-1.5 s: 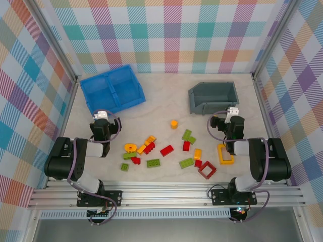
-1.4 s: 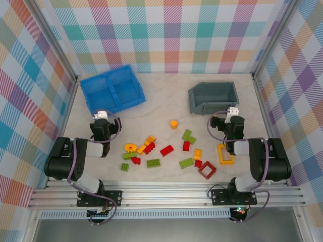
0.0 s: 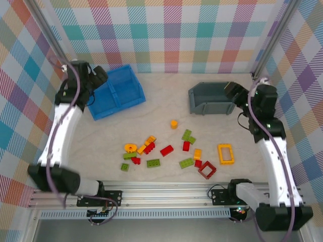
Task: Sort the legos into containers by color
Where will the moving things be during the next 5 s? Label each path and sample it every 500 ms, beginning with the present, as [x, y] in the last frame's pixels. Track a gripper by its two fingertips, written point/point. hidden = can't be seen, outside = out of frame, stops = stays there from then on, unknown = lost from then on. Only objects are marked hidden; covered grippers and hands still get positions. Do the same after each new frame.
blue two-compartment bin: [113, 92] [114, 92] [115, 92] [129, 93] [148, 97] [150, 104] [147, 99] [148, 99] [150, 100] stops
grey bin: [213, 98] [213, 98] [213, 98] [210, 99] [203, 100] [194, 102] stops
yellow rounded brick: [174, 124] [174, 124] [174, 124] [174, 124] [174, 124] [176, 138] stops
robot's left gripper: [85, 84]/[101, 73] [103, 94]/[114, 87] [113, 93]/[117, 91] [127, 93]/[130, 93] [147, 98]/[151, 98] [148, 105]/[152, 105] [144, 99]/[148, 99] [147, 101]/[150, 101] [149, 101]/[153, 101] [147, 98]/[157, 96] [179, 136]/[190, 137]
robot's right gripper: [230, 86]/[243, 95] [217, 99]/[227, 113] [214, 98]/[221, 110] [218, 104]/[222, 109] [217, 98]/[221, 100] [205, 98]/[208, 99] [203, 97]/[206, 97] [202, 96]/[204, 97] [201, 94]/[208, 95] [214, 91]/[224, 94] [217, 146]/[226, 149]

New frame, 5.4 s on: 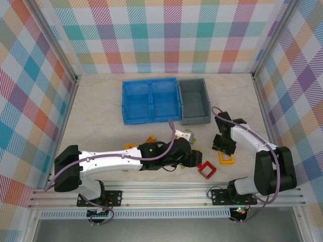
yellow window frame piece: [226, 154] [217, 133] [208, 113] [198, 99] [196, 97] [193, 100] hidden [193, 100] stops
robot's left gripper: [189, 154]/[200, 156] [188, 151]/[198, 153] [179, 132]/[189, 132] [171, 107]/[181, 106] [172, 110]/[183, 109] [165, 119]/[175, 118] [132, 143]/[143, 141] [117, 169]/[131, 166] [119, 167]/[131, 166] [122, 165]/[127, 164] [133, 123]/[139, 122]
robot's right gripper: [217, 150]/[224, 153] [219, 149]/[221, 150] [209, 113]/[211, 113] [191, 95]/[192, 95] [190, 93]/[191, 93] [188, 94]/[192, 94] [178, 96]/[187, 95] [154, 171]/[165, 164] [151, 172]/[162, 167] [153, 169]/[164, 165] [154, 139]/[165, 136]

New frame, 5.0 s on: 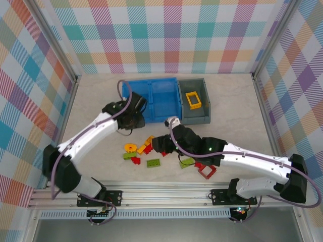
red window frame piece: [207, 170] [207, 170] [207, 170] [207, 170] [207, 170] [200, 160] [185, 136] [170, 112] [160, 96] [159, 98] [159, 100]
robot's left gripper: [133, 123]/[139, 122] [134, 113]/[140, 112] [132, 115]/[142, 114] [150, 114]/[161, 114] [165, 156]/[175, 158] [169, 157]/[180, 160] [160, 134]/[171, 135] [137, 108]/[148, 105] [139, 113]/[149, 110] [134, 121]/[144, 118] [123, 136]/[134, 133]
robot's right gripper: [154, 140]/[165, 136] [161, 132]/[172, 131] [183, 145]/[195, 147] [209, 164]/[219, 170] [208, 169]/[214, 175] [209, 172]/[212, 174] [205, 146]/[205, 146] [169, 102]/[170, 102] [165, 97]/[166, 97] [163, 99]/[165, 99] [161, 93]/[164, 92]

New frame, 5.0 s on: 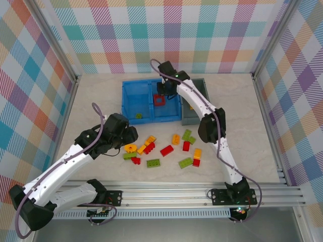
long green brick: [130, 156] hidden hidden hidden hidden hidden hidden hidden [139, 108] stops
yellow rectangular brick: [197, 154] [197, 154] [197, 154] hidden hidden hidden hidden hidden [197, 154] [199, 144] [203, 127]
robot's left gripper: [123, 137]/[134, 133] [121, 158]/[136, 154] [123, 159]/[137, 155] [123, 158]/[136, 156] [119, 155]/[130, 153] [128, 117]/[139, 115] [131, 109]/[140, 106] [131, 112]/[143, 109] [130, 99]/[143, 95] [125, 108]/[136, 105] [148, 130]/[159, 129]
robot's right gripper: [161, 92]/[164, 92] [155, 112]/[164, 109] [160, 148]/[169, 145] [159, 152]/[168, 148] [157, 152]/[166, 148] [156, 137]/[165, 134] [158, 134]/[168, 132] [169, 131]/[179, 131] [193, 143]/[204, 146] [193, 147]/[203, 150] [197, 152]/[202, 154]

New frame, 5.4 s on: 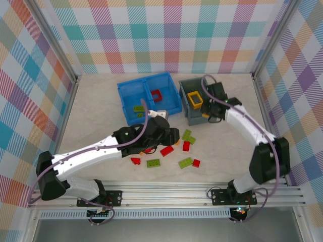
blue two-compartment bin: [149, 98] [149, 98] [149, 98] [149, 98] [149, 100] [150, 103] stops
red window frame piece: [156, 96] [156, 96] [156, 96] [156, 96] [156, 98] [157, 102] stops
yellow rectangular brick: [206, 113] [203, 113] [200, 113] [197, 113] [197, 113] [197, 113] [196, 114] [194, 115] hidden [193, 115] [193, 115]
robot's left gripper: [165, 133]/[176, 133] [162, 128]/[173, 127] [121, 113]/[131, 108] [119, 110]/[126, 107] [121, 106]/[122, 106] [121, 110]/[122, 109] [122, 110]/[123, 110] [116, 110]/[127, 108] [111, 106]/[124, 103] [132, 153]/[144, 152] [144, 165]/[154, 160]
robot's right gripper: [204, 109]/[209, 111] [195, 105]/[202, 106] [190, 101]/[200, 102] [188, 101]/[198, 102] [188, 101]/[198, 103] [183, 102]/[191, 106] [174, 102]/[183, 107] [178, 102]/[188, 106] [186, 110]/[196, 112] [168, 153]/[179, 150] [177, 163]/[189, 159]

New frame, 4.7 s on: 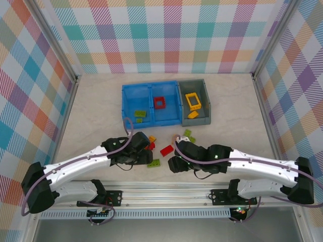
green eight-stud brick: [153, 163] [153, 163] hidden hidden hidden hidden [135, 117] [134, 118] hidden hidden hidden
robot's left gripper: [137, 158]/[149, 158] [149, 169]/[158, 160] [152, 168]/[160, 155] [151, 163]/[154, 158] [144, 129]/[147, 125] [130, 110]/[134, 109] [129, 113]/[133, 113] [127, 113]/[136, 111] [133, 109]/[145, 107] [146, 128]/[158, 129] [148, 129]/[159, 130]
robot's right gripper: [171, 163]/[183, 159] [180, 161]/[192, 158] [184, 159]/[196, 157] [183, 160]/[195, 157] [174, 155]/[185, 151] [154, 131]/[165, 128] [158, 133]/[169, 130] [165, 134]/[177, 132] [172, 134]/[182, 136] [170, 137]/[181, 139] [173, 138]/[177, 139]

